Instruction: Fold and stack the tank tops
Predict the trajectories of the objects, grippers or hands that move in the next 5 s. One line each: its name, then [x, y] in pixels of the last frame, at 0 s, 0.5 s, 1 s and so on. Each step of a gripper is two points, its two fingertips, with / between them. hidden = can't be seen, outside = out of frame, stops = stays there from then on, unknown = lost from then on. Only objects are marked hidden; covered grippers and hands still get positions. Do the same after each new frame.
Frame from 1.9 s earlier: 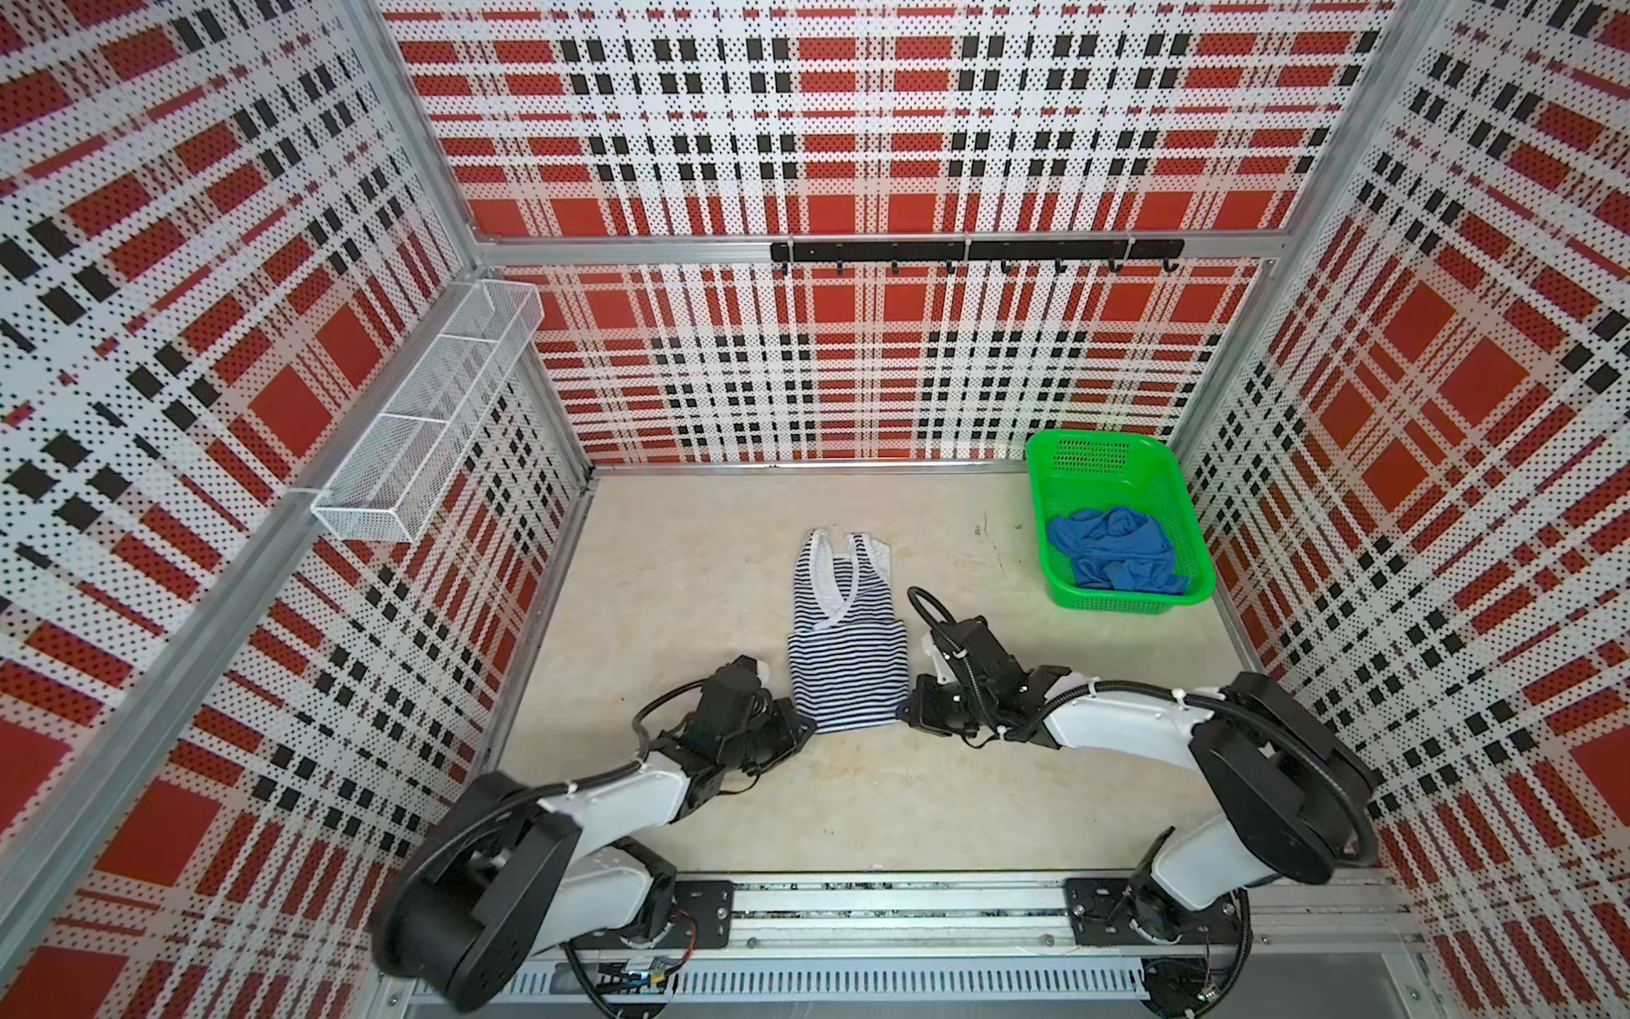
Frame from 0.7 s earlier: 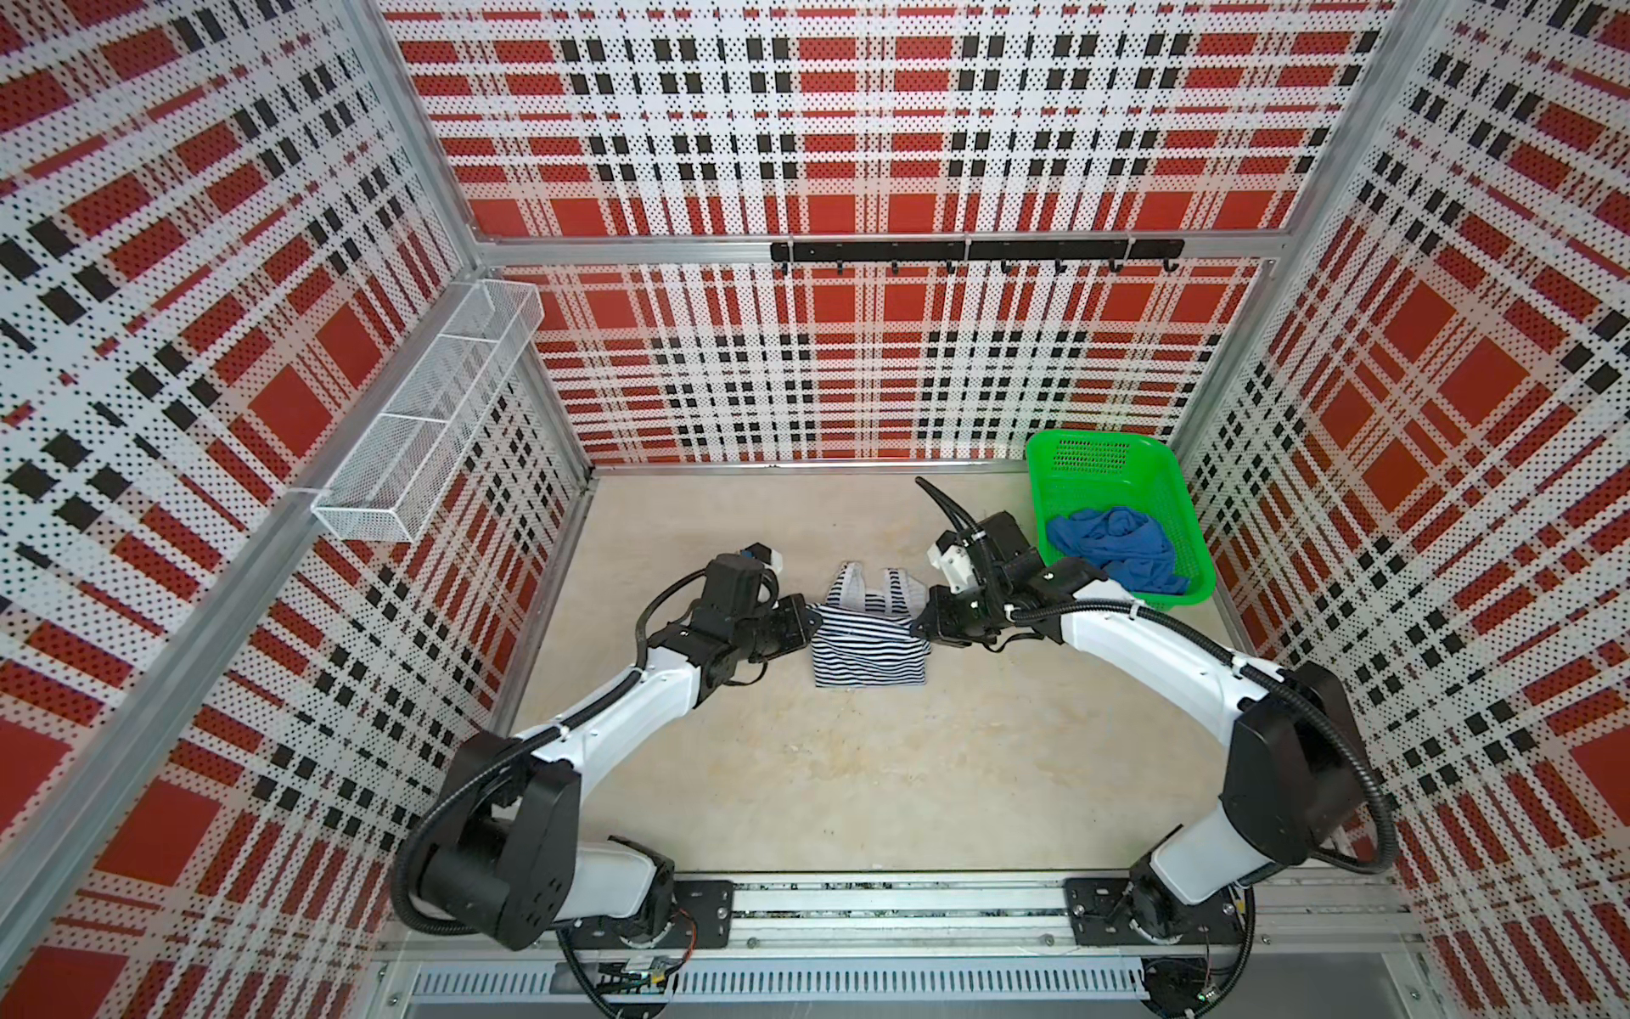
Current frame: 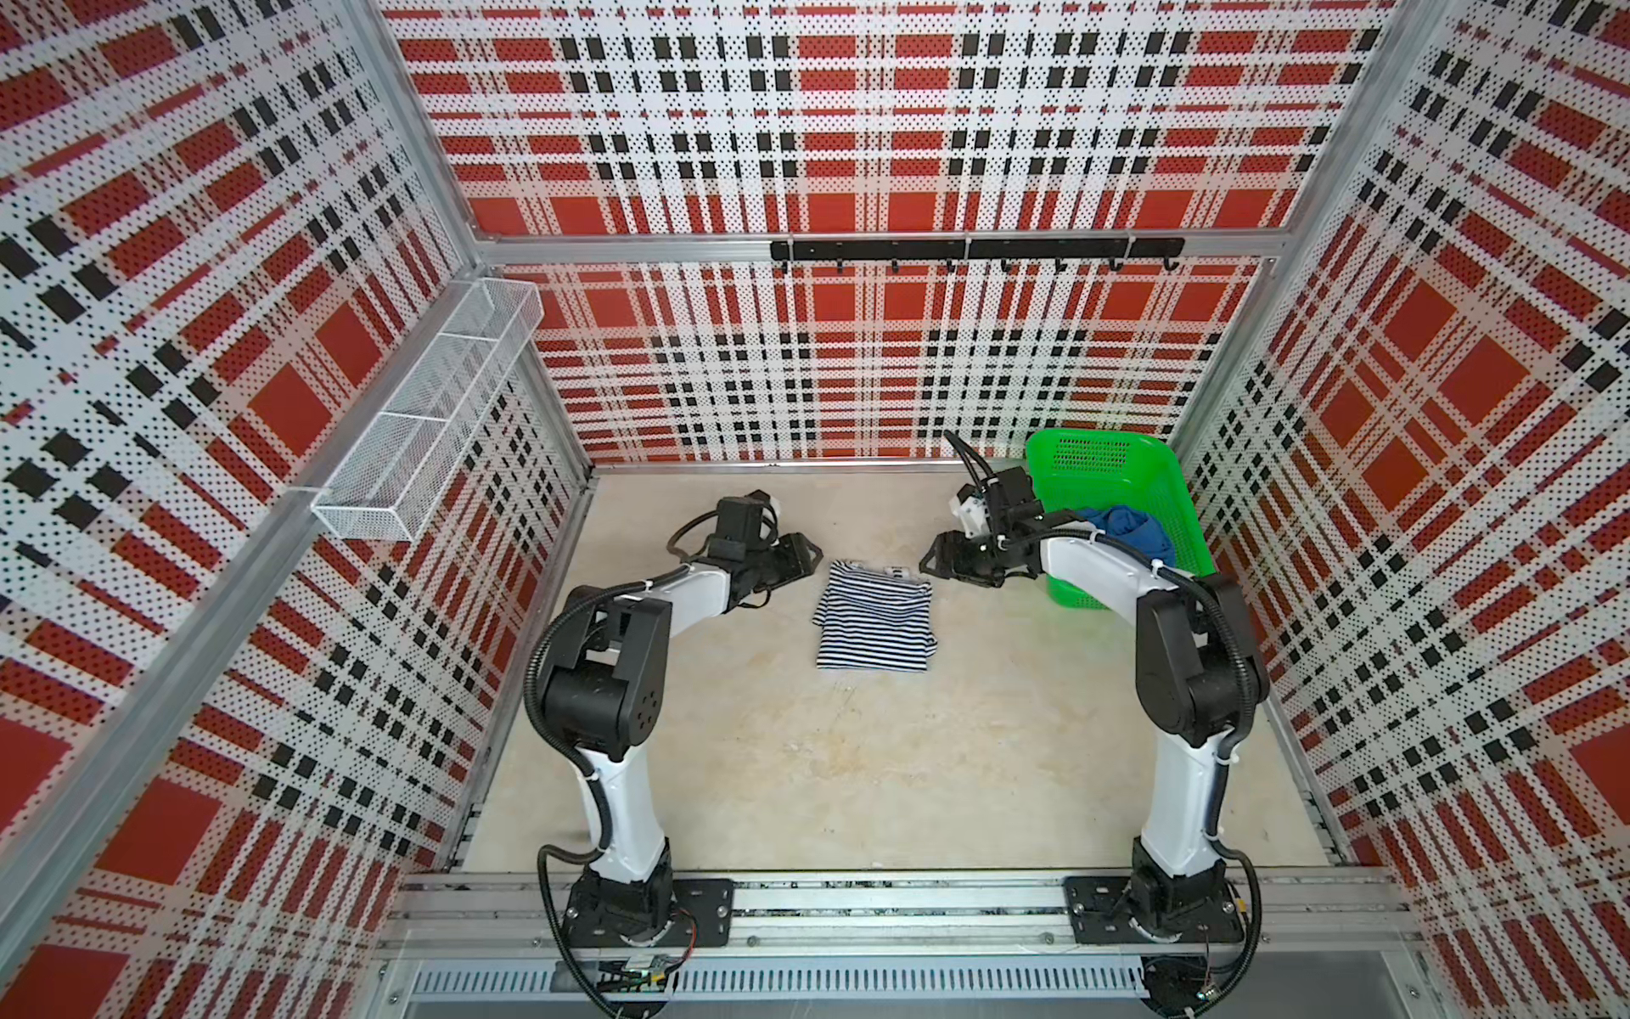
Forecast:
striped tank top: [876, 619] [876, 619] [876, 619] [876, 620] [880, 649] [886, 690] stops
robot's left gripper: [802, 564]/[824, 555] [812, 604]/[829, 597] [826, 552]/[846, 544] [848, 566]/[849, 566] [846, 582]/[847, 582] [784, 729]/[813, 717] [802, 715]/[827, 704] [833, 705]/[849, 699] [840, 696]/[847, 692] [823, 706]/[844, 696] [845, 698]/[846, 698]
robot's right gripper: [919, 569]/[946, 574] [930, 612]/[954, 612] [915, 574]/[940, 574] [915, 581]/[917, 581] [919, 602]/[920, 601] [942, 716]/[965, 711] [958, 705]/[987, 710] [937, 702]/[946, 704] [915, 692]/[916, 692] [920, 713]/[922, 714] [925, 704]/[933, 706]

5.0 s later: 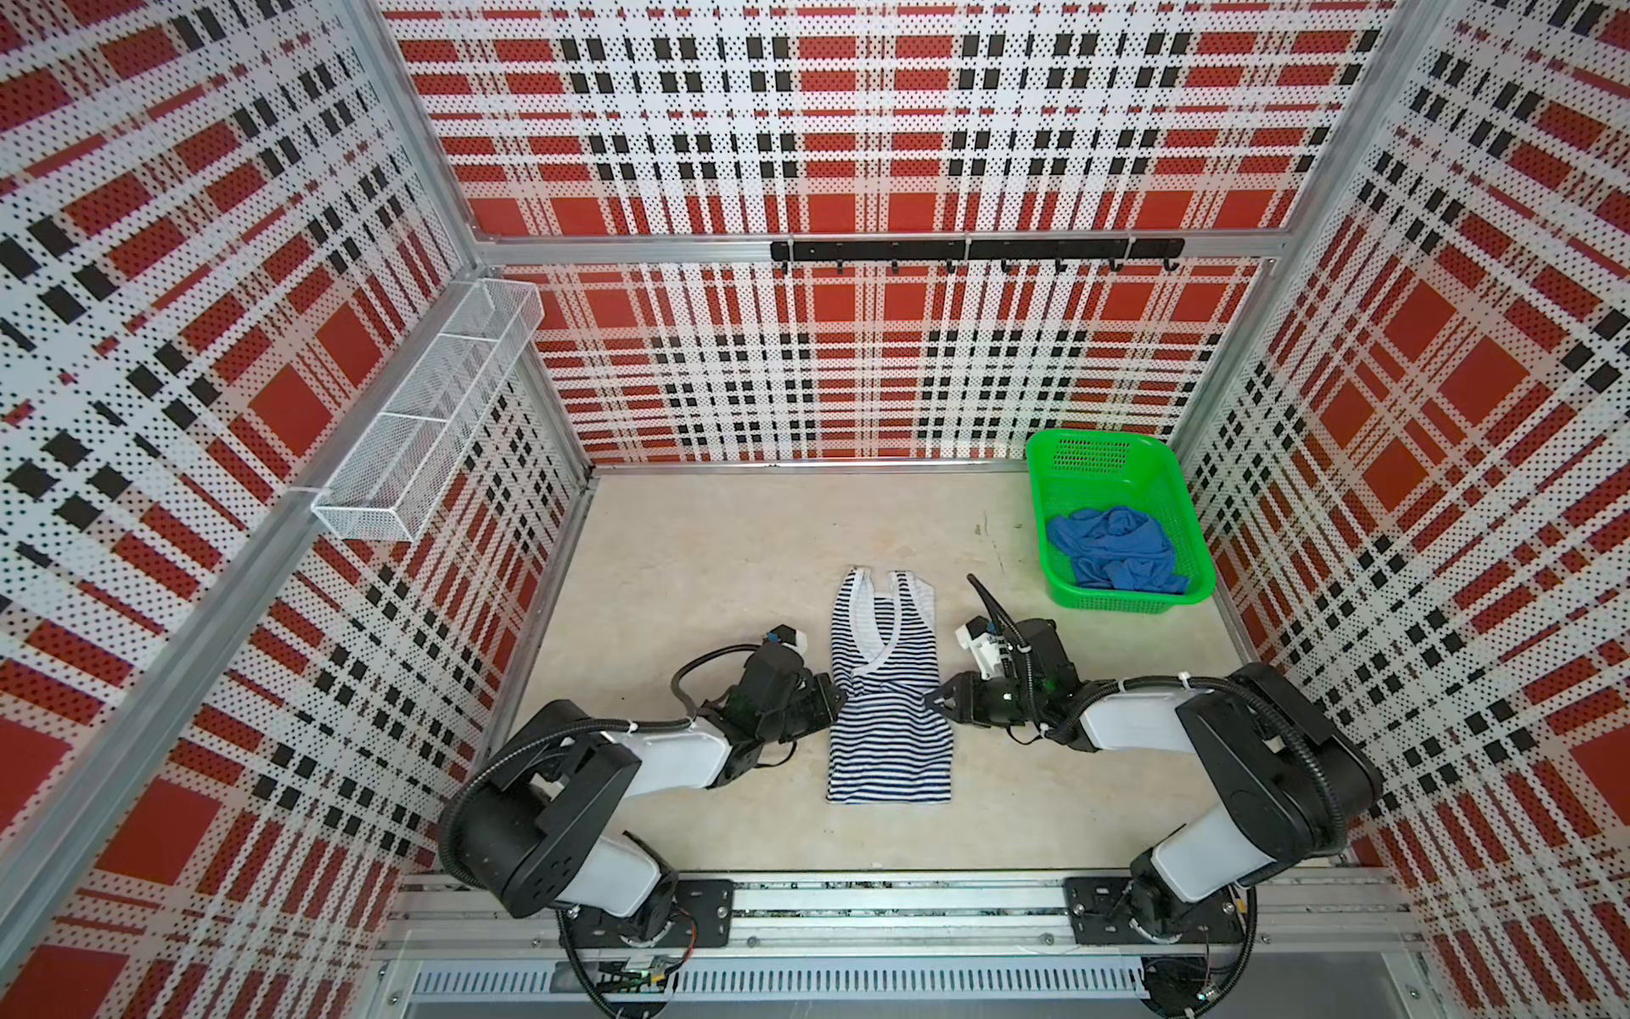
striped tank top: [889, 690] [886, 681] [884, 672] [881, 662] [881, 662] [881, 662] [881, 662] [879, 650] [883, 612] stops
robot's left gripper: [845, 698]/[846, 698] [833, 679]/[835, 678] [803, 656]/[837, 643] [797, 729]/[832, 714] [812, 759]/[841, 739] [815, 762]/[842, 743] [825, 763]/[833, 758] [822, 723]/[824, 722] [825, 613]/[826, 613] [833, 565]/[845, 561] [808, 534]/[835, 526]
robot's right gripper: [925, 704]/[933, 706] [932, 690]/[934, 690] [932, 660]/[960, 665] [958, 733]/[981, 740] [942, 770]/[960, 780] [920, 759]/[934, 769] [929, 766]/[931, 767] [924, 728]/[925, 729] [939, 633]/[940, 634] [937, 578]/[942, 581] [940, 560]/[955, 563]

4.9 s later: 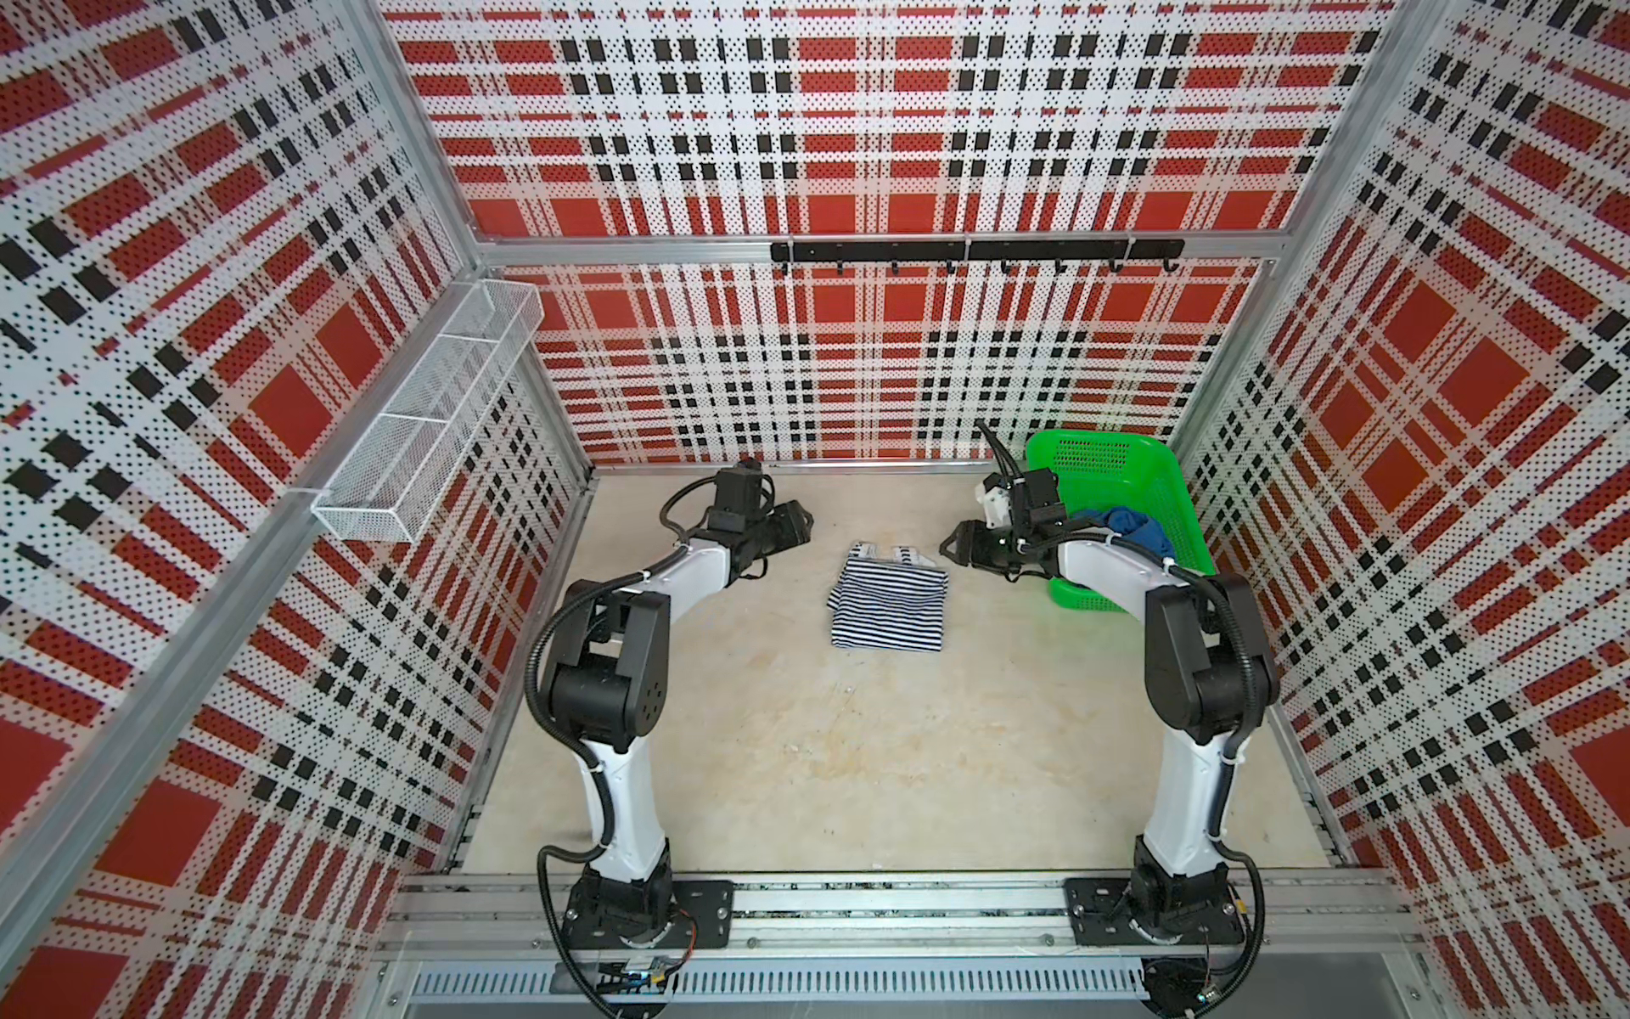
striped tank top: [889, 601] [889, 601] [821, 569] [691, 553] [662, 548] stops
blue tank top: [1116, 550] [1116, 550] [1116, 550] [1116, 550] [1116, 550] [1110, 510] [968, 543] [883, 598] [879, 609] [875, 607] [867, 595]
robot's left gripper: [788, 529]/[816, 520] [895, 598]/[923, 595] [833, 564]/[863, 561] [681, 548]/[714, 547] [647, 533]/[696, 537] [671, 430]/[741, 436] [735, 536]/[787, 535] [746, 555]/[792, 551] [785, 625]/[814, 622] [809, 671]/[823, 669] [804, 635]/[805, 635]
robot's right gripper: [939, 548]/[962, 555] [982, 554]/[1005, 556] [1092, 522]/[1127, 532] [1120, 537]/[1162, 554] [1116, 555]/[1144, 568] [1158, 452]/[1160, 452] [964, 443]/[966, 443] [923, 450]/[935, 450] [946, 538]/[977, 538] [872, 666]/[907, 659] [899, 572]/[901, 572]

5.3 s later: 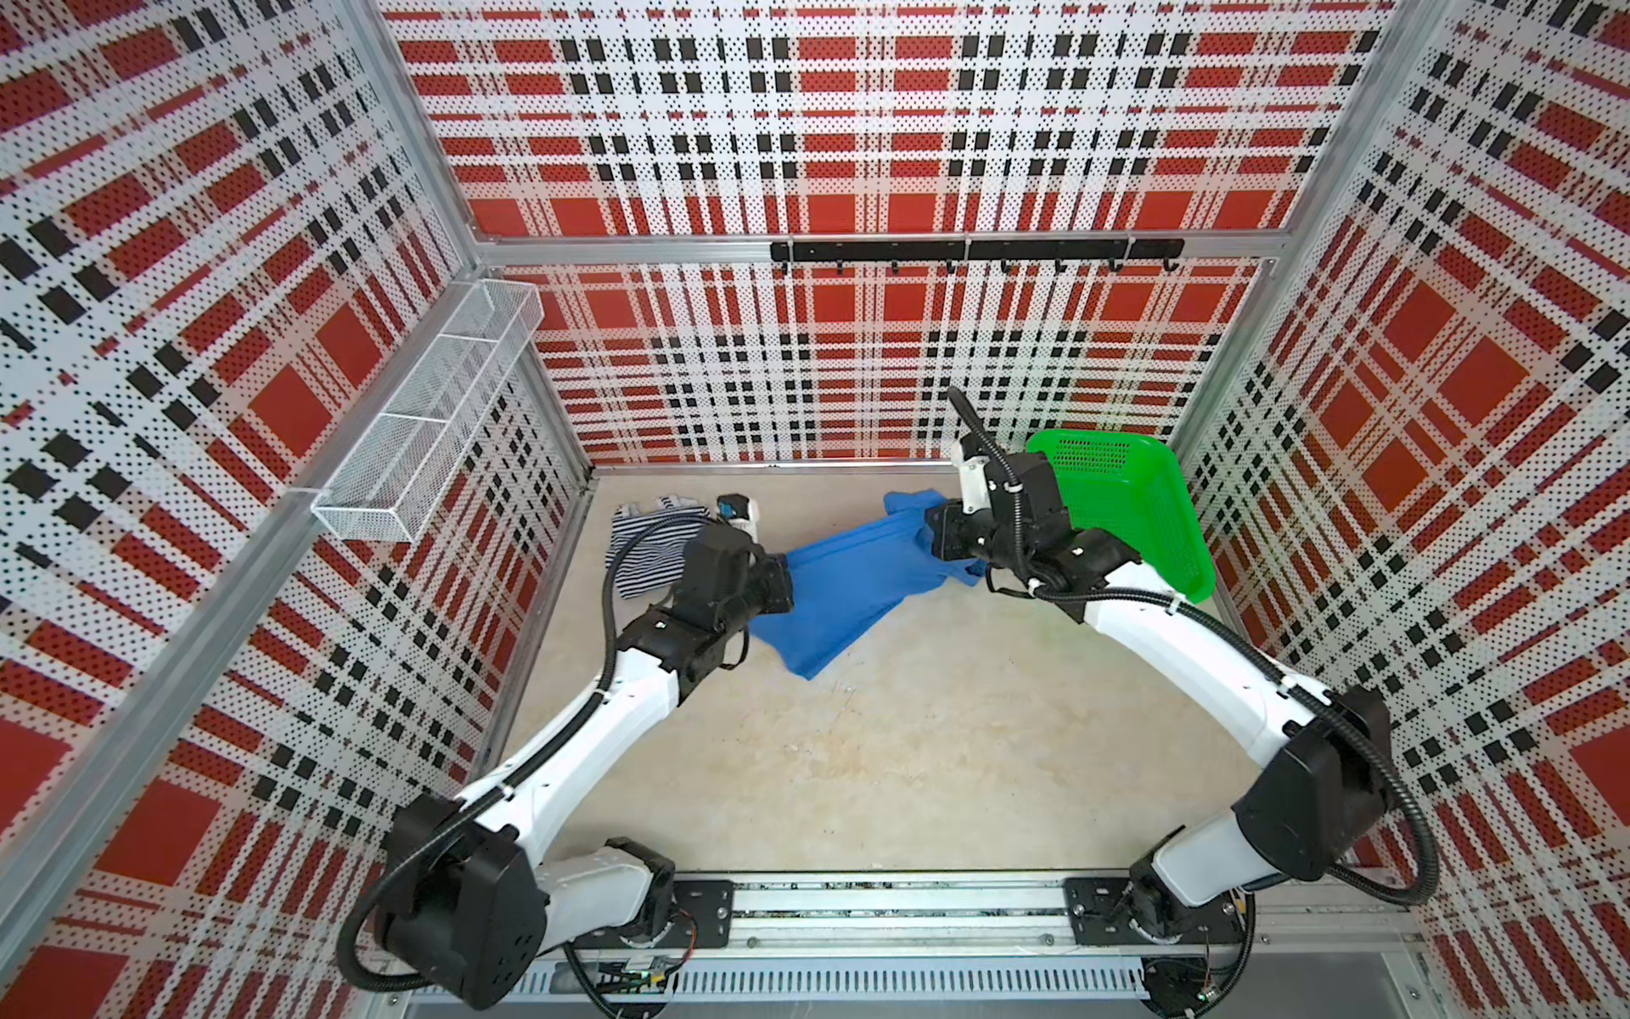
blue tank top: [858, 578] [879, 581] [907, 560] [880, 586] [858, 606] [861, 605] [873, 596] [884, 587] stops
robot's left gripper: [779, 563]/[781, 562] [776, 539]/[777, 539] [834, 566]/[835, 566] [786, 590]/[787, 590] [729, 597]/[750, 588] [806, 694]/[828, 690] [821, 670]/[833, 670] [860, 606]/[861, 606] [821, 599]/[822, 599] [828, 663]/[829, 663] [838, 600]/[839, 600]
robot's right gripper: [931, 513]/[934, 513] [947, 508]/[949, 508] [969, 463]/[971, 463] [974, 482]/[1001, 485] [917, 603]/[939, 601] [860, 624]/[888, 622] [865, 618]/[893, 618] [919, 658]/[945, 661] [968, 643]/[990, 649] [929, 674]/[940, 675] [919, 646]/[944, 650]

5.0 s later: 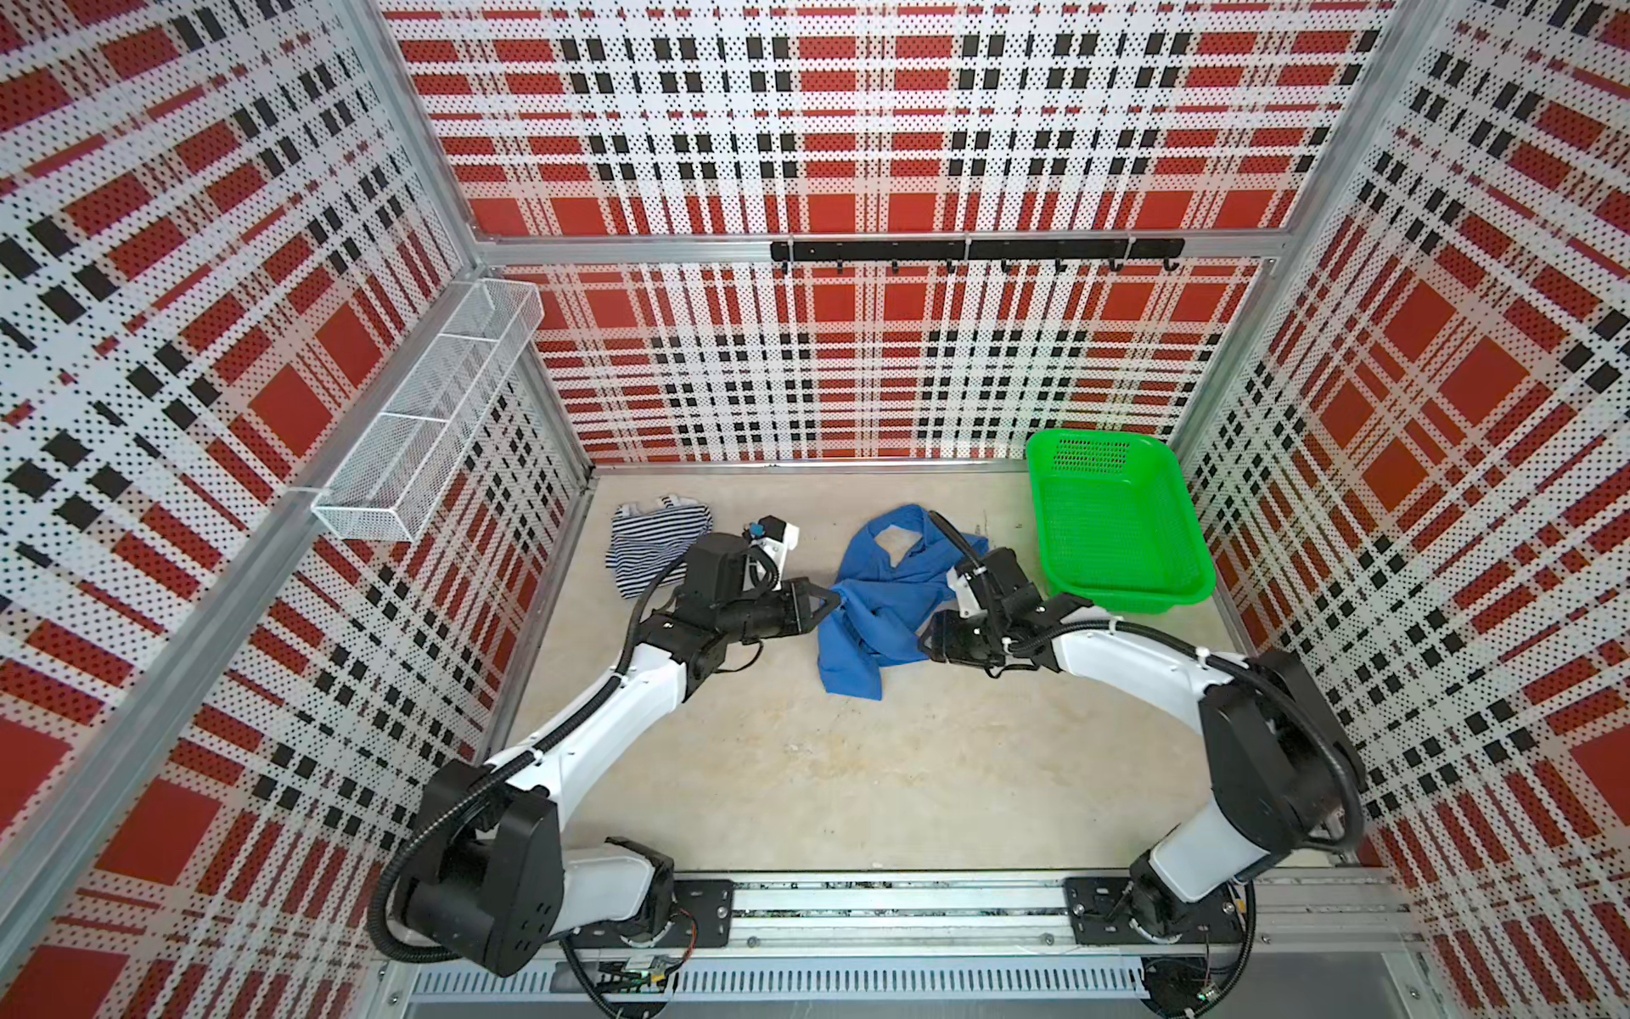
blue tank top: [891, 596] [881, 601] [800, 586] [868, 605] [929, 622] [920, 630] [909, 610] [895, 587] [879, 558] [863, 494] [872, 523]
robot's left gripper: [838, 600]/[839, 600] [812, 604]/[813, 603] [803, 509]/[804, 509] [941, 477]/[942, 477] [824, 639]/[825, 638] [824, 654]/[825, 654] [765, 617]/[766, 617] [748, 584]/[749, 584] [699, 476]/[699, 475] [710, 364]/[711, 364] [750, 386]/[750, 386]
robot's right gripper: [919, 646]/[944, 650] [910, 624]/[911, 624] [942, 550]/[943, 550] [990, 613]/[995, 615] [1007, 640]/[1031, 644] [1004, 644]/[1038, 648] [1019, 569]/[1021, 569] [1041, 545]/[1042, 546] [1071, 508]/[1073, 508] [1080, 434]/[1082, 434] [1041, 399]/[1042, 399]

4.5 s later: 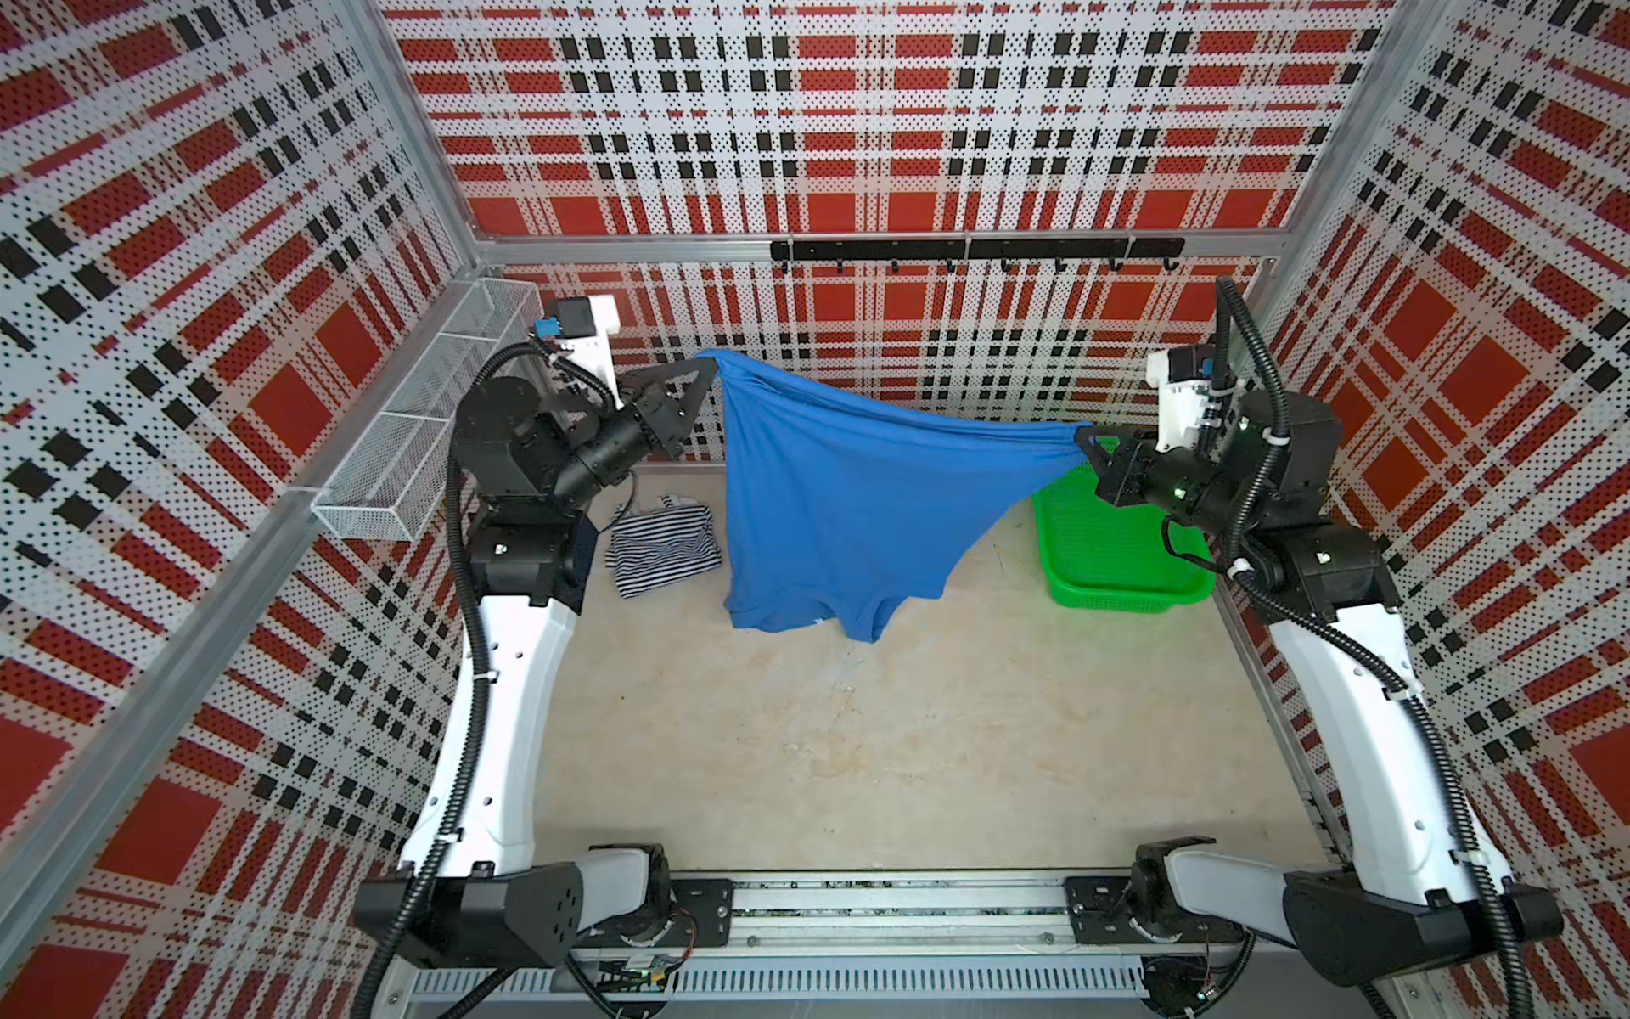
blue tank top: [863, 494] [872, 523] [880, 552] [886, 581] [884, 609] [882, 636] [887, 657] [893, 670] [886, 669] stops
robot's left gripper: [710, 364]/[711, 364] [750, 386]/[750, 386] [730, 273]/[730, 273] [770, 691]/[791, 683] [758, 636]/[792, 622] [817, 564]/[828, 561] [791, 665]/[795, 663] [796, 608]/[810, 602] [770, 658]/[780, 653] [758, 665]/[768, 660] [755, 664]/[765, 659]
robot's right gripper: [1080, 434]/[1082, 434] [1041, 399]/[1042, 399] [1093, 313]/[1094, 313] [992, 683]/[1012, 680] [990, 645]/[1011, 644] [970, 687]/[978, 688] [956, 591]/[961, 591] [992, 590]/[1012, 591] [1005, 707]/[1027, 713] [928, 680]/[938, 679] [1000, 681]/[1028, 684]

